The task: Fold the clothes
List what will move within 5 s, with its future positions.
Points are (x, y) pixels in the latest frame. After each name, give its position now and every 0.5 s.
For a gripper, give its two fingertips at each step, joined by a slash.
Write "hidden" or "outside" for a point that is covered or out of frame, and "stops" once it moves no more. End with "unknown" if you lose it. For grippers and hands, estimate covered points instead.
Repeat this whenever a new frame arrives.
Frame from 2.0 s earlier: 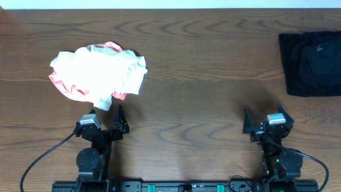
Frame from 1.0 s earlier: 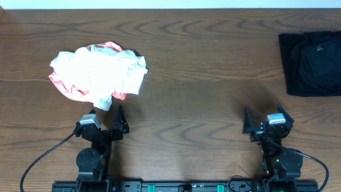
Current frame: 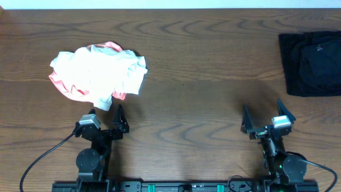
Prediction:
white t-shirt: (101, 72) (101, 72) (101, 72) (101, 72) (101, 72) (101, 72) (101, 72) (101, 72) (102, 72) (103, 72) (129, 60)
robot's left gripper: (95, 109)/(120, 105) (96, 100)/(121, 96) (97, 77)/(125, 73) (96, 76)/(123, 74) (54, 90)/(78, 75) (53, 94)/(75, 76) (54, 97)/(75, 79) (54, 98)/(75, 80) (56, 99)/(77, 81) (59, 100)/(80, 82) (83, 89)/(105, 76)
robot's right gripper: (245, 105)/(276, 100) (235, 101)/(262, 90) (206, 53)/(225, 43) (166, 50)/(181, 38) (130, 71)/(146, 64) (107, 75)/(127, 70) (103, 82)/(119, 78) (107, 85)/(123, 82) (107, 80)/(117, 78) (123, 80)/(123, 80) (148, 37)/(148, 37)

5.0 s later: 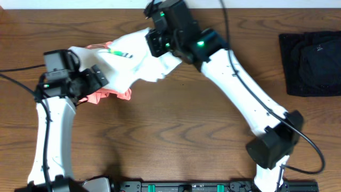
white t-shirt: (129, 60) (147, 64) (188, 51) (219, 56) (222, 71) (221, 59) (221, 64) stops
robot's left gripper: (83, 89)/(105, 76) (118, 78)/(144, 75) (139, 68)/(166, 70) (141, 66)/(167, 67) (154, 73)/(180, 79) (186, 69)/(210, 81) (204, 67)/(227, 82) (211, 61)/(233, 76) (221, 65)/(237, 77) (226, 64)/(237, 70) (224, 67)/(232, 72)
robot's right gripper: (148, 37)/(148, 37) (161, 34)/(161, 34) (203, 9)/(203, 9) (237, 6)/(237, 6) (240, 19)/(240, 19) (238, 19)/(238, 19) (239, 19)/(239, 19) (239, 19)/(239, 19) (237, 18)/(237, 18) stops

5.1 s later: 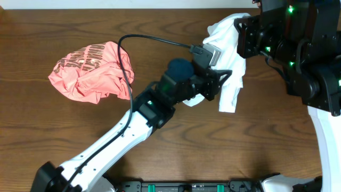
white t-shirt: (222, 65) (218, 68) (180, 89) (168, 93) (169, 89) (170, 87) (170, 86) (171, 86) (176, 81) (198, 69) (213, 60)
robot's left gripper: (224, 67)/(231, 71) (224, 68)/(224, 68) (180, 58)/(181, 58) (176, 55)/(177, 55) (160, 47)/(161, 47) (160, 39)/(161, 39) (160, 39)/(160, 39) (160, 39)/(160, 39) (159, 42)/(160, 42) (152, 41)/(152, 41) (115, 47)/(116, 47)
robot's right gripper: (236, 21)/(236, 21) (236, 23)/(238, 22) (224, 46)/(255, 38) (197, 52)/(220, 43) (189, 46)/(208, 40) (181, 60)/(196, 51) (164, 67)/(178, 54) (169, 57)/(174, 53) (201, 36)/(201, 36) (248, 25)/(248, 25) (335, 27)/(335, 27)

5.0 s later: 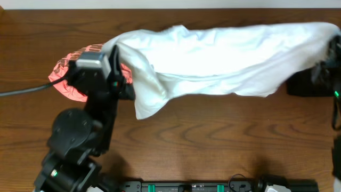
white t-shirt: (213, 60) (217, 96) (226, 94) (220, 49) (213, 87) (226, 97) (236, 82) (221, 78) (209, 75) (206, 76) (204, 76)
robot's left gripper: (115, 47)/(116, 47) (109, 74)/(110, 74) (132, 57)/(133, 57) (94, 49)/(95, 49) (93, 64)/(94, 64) (136, 56)/(137, 56) (145, 52)/(146, 52) (143, 37)/(144, 37) (136, 32)/(137, 32) (138, 35)/(145, 33) (128, 39)/(152, 36)
robot's right gripper: (335, 27)/(335, 27) outside (331, 28)/(331, 28) outside outside outside (329, 32)/(329, 32) (309, 23)/(309, 23) (280, 20)/(280, 20) (269, 28)/(273, 27) (259, 33)/(283, 30)

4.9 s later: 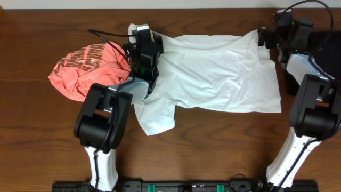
robot's left gripper: (128, 38)/(152, 34) (127, 56)/(153, 58) (127, 98)/(153, 98) (124, 110)/(150, 110) (126, 118)/(149, 118) (131, 116)/(152, 117) (134, 121)/(149, 121) (140, 115)/(147, 115) (138, 117)/(149, 116) (142, 111)/(146, 111) (142, 118)/(143, 117)
robot's right gripper: (259, 30)/(283, 27) (260, 50)/(284, 53) (256, 83)/(277, 91) (262, 96)/(285, 104) (265, 100)/(286, 109) (264, 104)/(283, 112) (264, 106)/(281, 113) (268, 103)/(279, 108) (266, 101)/(282, 107) (270, 101)/(277, 104) (272, 111)/(272, 111)

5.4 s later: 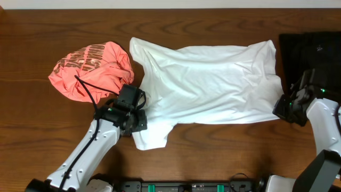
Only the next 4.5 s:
white t-shirt: (203, 88) (204, 96) (205, 98) stops
robot's left gripper: (138, 123)/(139, 123) (140, 136)/(142, 136) (133, 136)/(151, 134) (140, 99)/(161, 97) (148, 79)/(168, 79) (145, 59)/(166, 60) (139, 67)/(157, 69) (144, 61)/(146, 61) (146, 64)/(146, 64) (146, 65)/(146, 65)
robot's right gripper: (281, 114)/(281, 114) (279, 122)/(280, 123) (274, 114)/(287, 121) (273, 76)/(286, 81) (244, 60)/(258, 61) (244, 39)/(260, 39) (268, 49)/(281, 51) (267, 51)/(273, 52) (264, 54)/(272, 55) (260, 60)/(269, 61)

